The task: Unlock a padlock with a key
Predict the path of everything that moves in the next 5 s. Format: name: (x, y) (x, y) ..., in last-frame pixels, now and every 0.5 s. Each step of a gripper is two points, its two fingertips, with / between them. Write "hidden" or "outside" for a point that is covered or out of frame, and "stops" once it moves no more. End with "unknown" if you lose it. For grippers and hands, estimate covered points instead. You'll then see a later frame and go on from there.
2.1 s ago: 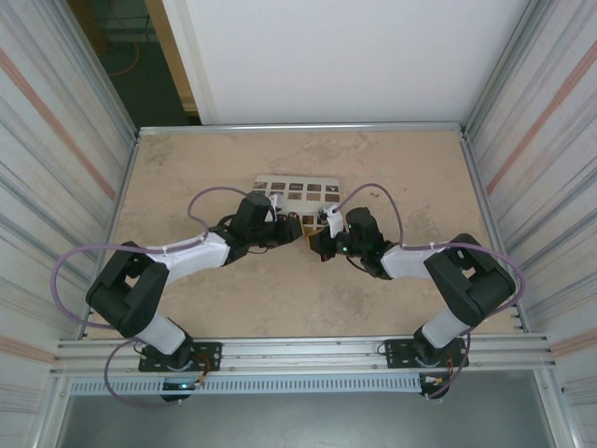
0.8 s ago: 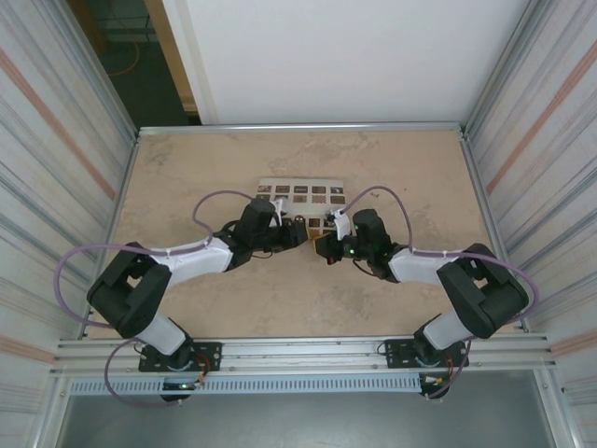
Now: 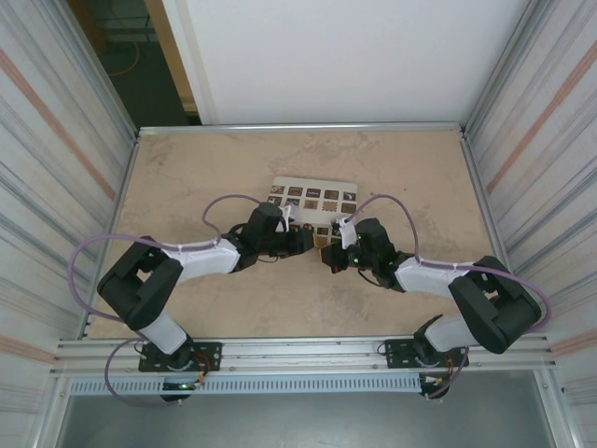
small silver key: (317, 245) (320, 248) (322, 251) (323, 251) (323, 251) (326, 252) (326, 266) (326, 266) (322, 255) (321, 250) (319, 248)
robot's right gripper: (318, 249)/(319, 249) (321, 253)/(322, 253) (324, 258)/(324, 258) (324, 256)/(324, 256) (324, 256)/(325, 256) (327, 259)/(327, 259) (321, 272)/(321, 272) (330, 271)/(331, 271) (324, 260)/(325, 260) (323, 256)/(323, 255) (321, 253)/(321, 253)

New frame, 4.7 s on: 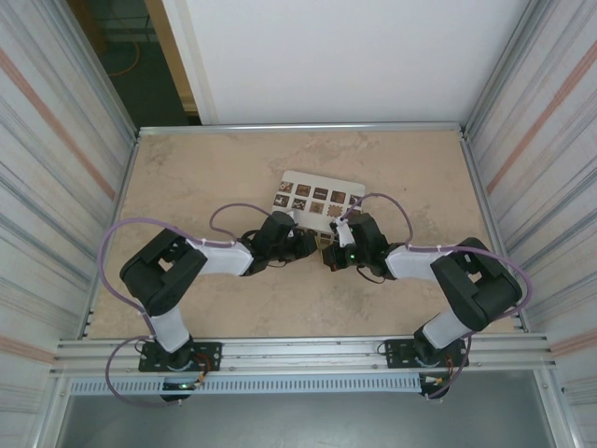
white tin box with picture squares: (318, 209) (315, 209) (314, 208) (314, 208) (314, 207) (314, 207) (314, 207) (314, 207) (310, 208) (305, 208) (305, 208)
small silver key: (320, 248) (318, 247) (318, 247) (319, 247) (321, 245) (323, 245) (322, 227) (320, 210) (314, 208) (309, 209) (309, 209)
robot's left gripper: (313, 242)/(317, 240) (311, 242)/(316, 240) (311, 241)/(315, 240) (312, 240)/(316, 239) (313, 239)/(317, 237) (316, 241)/(320, 239) (294, 231)/(306, 228) (293, 233)/(307, 233) (295, 232)/(310, 231) (290, 231)/(304, 231) (292, 234)/(305, 234)
robot's right gripper: (322, 253)/(322, 253) (320, 252)/(321, 252) (320, 252)/(320, 252) (320, 251)/(320, 251) (322, 248)/(322, 248) (323, 245)/(323, 245) (328, 240)/(328, 240) (325, 206)/(325, 205) (320, 209)/(320, 209) (312, 212)/(313, 212) (312, 212)/(313, 212)

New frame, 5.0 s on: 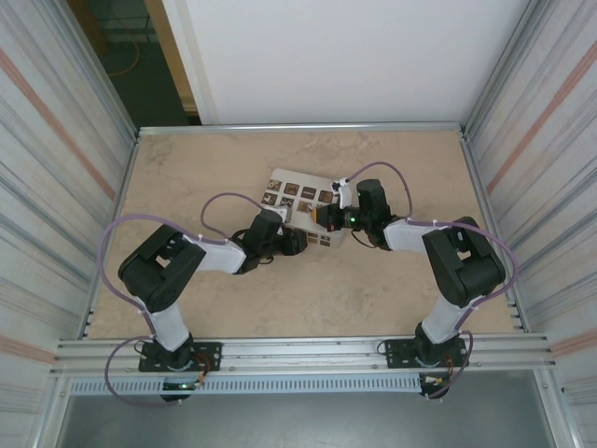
small silver key: (309, 209) (309, 209) (309, 210) (316, 218) (325, 267) (318, 258) (316, 253) (316, 251) (315, 249) stops
robot's left gripper: (292, 234)/(305, 234) (297, 234)/(307, 234) (300, 234)/(307, 234) (299, 233)/(305, 232) (304, 239)/(310, 238) stops
robot's right gripper: (312, 212)/(313, 212) (313, 212)/(313, 211) (312, 211)/(313, 211) (319, 220)/(319, 220) (326, 267)/(327, 266) (321, 260)/(322, 260) (320, 256)/(321, 255) (317, 253)/(317, 253) (317, 250)/(317, 250) stops

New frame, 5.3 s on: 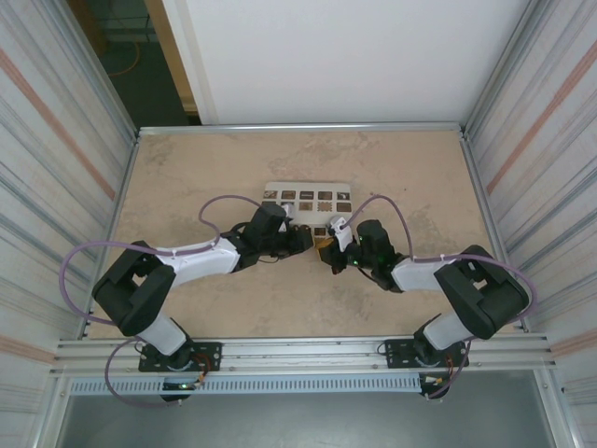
white tin box with picture squares: (306, 212) (303, 209) (304, 208) (304, 207) (304, 206) (303, 213) (303, 218) (301, 221) (298, 223) (294, 222) (293, 221)
small blue padlock: hidden hidden hidden hidden hidden hidden (309, 254) (306, 256) (300, 257) (294, 256) (291, 256)
small silver key: (315, 245) (313, 241) (314, 239) (315, 238) (315, 237) (314, 248) (313, 256) (310, 261) (305, 263) (298, 262) (296, 262)
robot's left gripper: (308, 240)/(313, 238) (306, 237)/(312, 235) (308, 235)/(313, 233) (309, 235)/(314, 233) (310, 235)/(315, 233) (309, 244)/(315, 242) (301, 252)/(313, 247) (270, 255)/(281, 249) (271, 262)/(277, 252) (279, 266)/(284, 254) (283, 257)/(286, 247)
robot's right gripper: (316, 245)/(316, 245) (313, 241)/(313, 241) (314, 240)/(314, 240) (314, 239)/(314, 239) (314, 237)/(314, 236) (314, 249)/(315, 248) (314, 257)/(314, 257) (311, 261)/(311, 261) (303, 265)/(303, 265) (296, 263)/(296, 263) (295, 263)/(295, 263)

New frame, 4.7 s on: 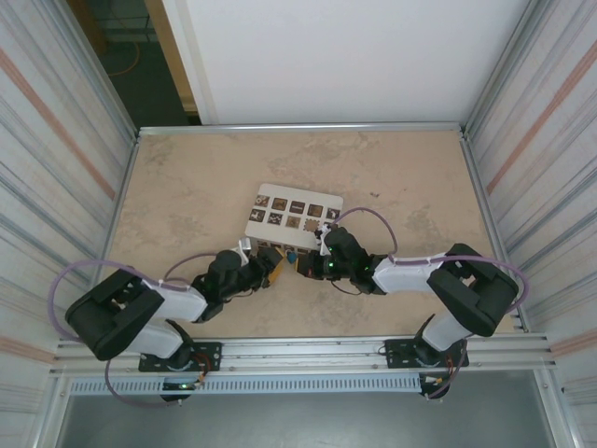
robot's left gripper: (280, 262)/(284, 251) (285, 254)/(288, 245) (287, 253)/(289, 246) (289, 252)/(291, 247) (291, 246)/(292, 244) (286, 245)/(287, 244) (288, 246)/(289, 244) (283, 254)/(284, 252) stops
robot's right gripper: (295, 263)/(295, 263) (294, 262)/(295, 262) (294, 262)/(294, 262) (294, 261)/(294, 261) (293, 256)/(298, 258) (309, 250)/(322, 245) (313, 262)/(325, 243) (302, 270)/(307, 252) (293, 270)/(296, 259) (290, 267)/(291, 259) (288, 262)/(288, 260)

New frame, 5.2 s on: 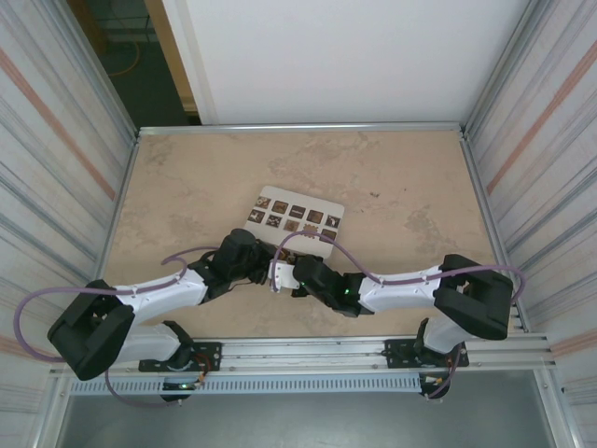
white tin box with picture squares: (293, 225) (292, 224) (292, 222) (299, 222) (311, 224) (316, 225) (315, 224) (314, 224) (314, 224) (313, 223) (310, 220)
small blue padlock: hidden hidden hidden (307, 252) (322, 254) (332, 256) (330, 259) (322, 262) (320, 263) (320, 262) (319, 257)
small silver key: hidden hidden hidden hidden hidden (335, 263) (333, 265) (320, 270) (317, 271) (317, 269) (316, 264)
robot's left gripper: (281, 253)/(282, 251) (279, 252)/(280, 250) (283, 252)/(284, 250) (292, 256)/(294, 251) (282, 250)/(292, 238) (265, 241)/(280, 232) (261, 240)/(276, 230) (250, 237)/(267, 226) (254, 237)/(272, 228) (261, 242)/(279, 233) (265, 245)/(282, 237)
robot's right gripper: (287, 261)/(287, 260) (285, 259)/(285, 259) (289, 258)/(289, 258) (300, 260)/(301, 260) (329, 254)/(330, 254) (339, 260)/(340, 260) (333, 267)/(334, 267) (332, 270)/(340, 273) (326, 255)/(343, 259) (321, 245)/(342, 250) (317, 239)/(340, 237)

